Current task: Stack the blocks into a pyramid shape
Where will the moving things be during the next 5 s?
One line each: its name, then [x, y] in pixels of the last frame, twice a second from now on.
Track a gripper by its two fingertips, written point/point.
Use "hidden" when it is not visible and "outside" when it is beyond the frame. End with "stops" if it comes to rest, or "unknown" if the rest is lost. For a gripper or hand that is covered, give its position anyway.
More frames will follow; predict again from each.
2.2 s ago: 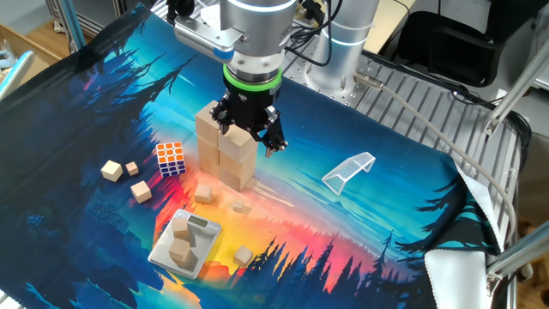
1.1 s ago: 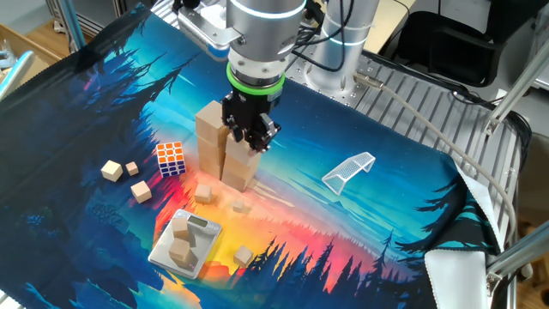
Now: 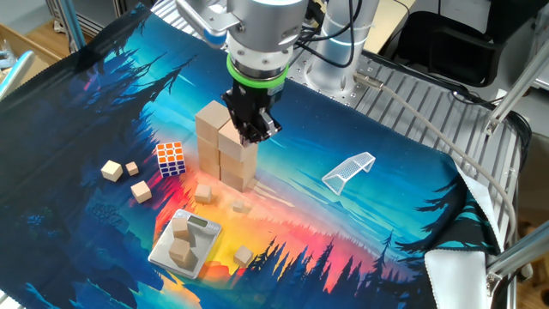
gripper: [247, 142]/[247, 142] [243, 141]/[243, 141] [233, 150]/[228, 145] [226, 160]/[219, 153] [210, 175]/[203, 168] [211, 184]/[202, 176] [216, 196]/[200, 184] [210, 196]/[196, 184] [204, 196]/[191, 184] [204, 196]/[190, 185] [201, 193]/[194, 188]

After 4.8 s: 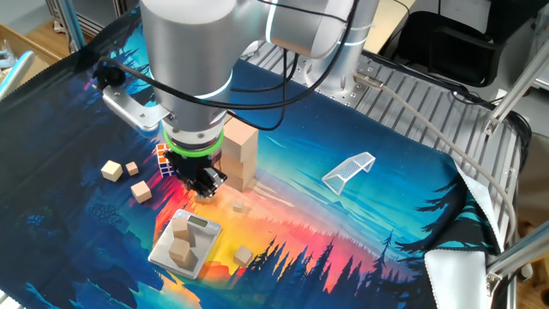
gripper: [202, 194]/[193, 187] [201, 193]/[194, 187] [200, 195]/[194, 188] [205, 196]/[191, 184] [204, 192]/[190, 180] [195, 191]/[186, 184] [204, 186]/[193, 177] [208, 193]/[194, 182] [209, 198]/[195, 187] [211, 200]/[196, 190] [215, 200]/[191, 188]

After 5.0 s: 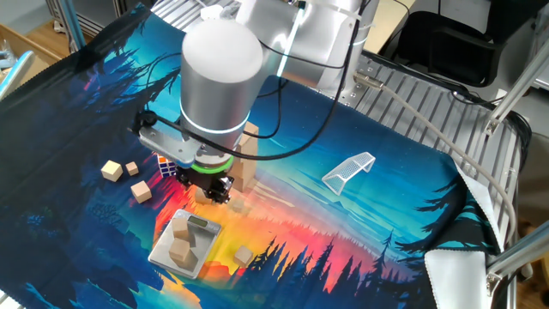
gripper: [215, 200]/[192, 188] [216, 200]/[193, 189] [217, 196]/[195, 185] [212, 195]/[200, 188] [211, 196]/[200, 189] [209, 201]/[199, 194] [212, 200]/[202, 193] [216, 203]/[198, 190] stops

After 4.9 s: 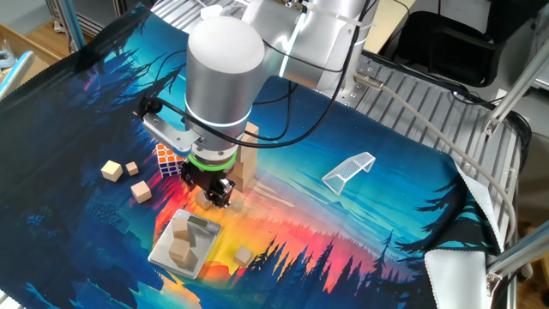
gripper: [216, 205]/[196, 190] [216, 205]/[196, 190] [214, 195]/[199, 182] [209, 201]/[196, 189] [190, 219]/[177, 205] [180, 230]/[169, 215] [175, 232]/[165, 217] [177, 233]/[168, 218] [179, 233]/[170, 217] stops

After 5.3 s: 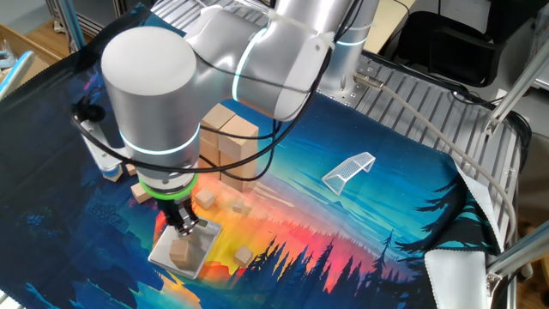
small wooden cube: [184, 226] [205, 211] [215, 205] [219, 205] [222, 208] [224, 209] [223, 209] [227, 209] [231, 209] stops
gripper: [183, 228]/[177, 217] [203, 215]/[196, 205] [214, 208]/[206, 198] [218, 210]/[210, 201] [222, 210]/[213, 201] [220, 212]/[214, 201] [220, 213]/[213, 203] [222, 211]/[215, 201] [229, 214]/[223, 204] stops

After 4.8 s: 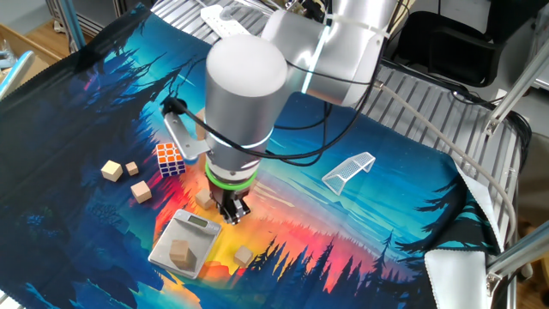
small wooden cube: [232, 213] [233, 213] [235, 208] [238, 209] [233, 212] [227, 207] [222, 204] [216, 202] [212, 201] stops
gripper: [229, 217]/[223, 207] [231, 220]/[221, 201] [233, 215]/[224, 197] [235, 212]/[230, 202] [231, 216]/[227, 206] [226, 212]/[226, 202] [224, 207]/[226, 196] [215, 209]/[219, 199] stops

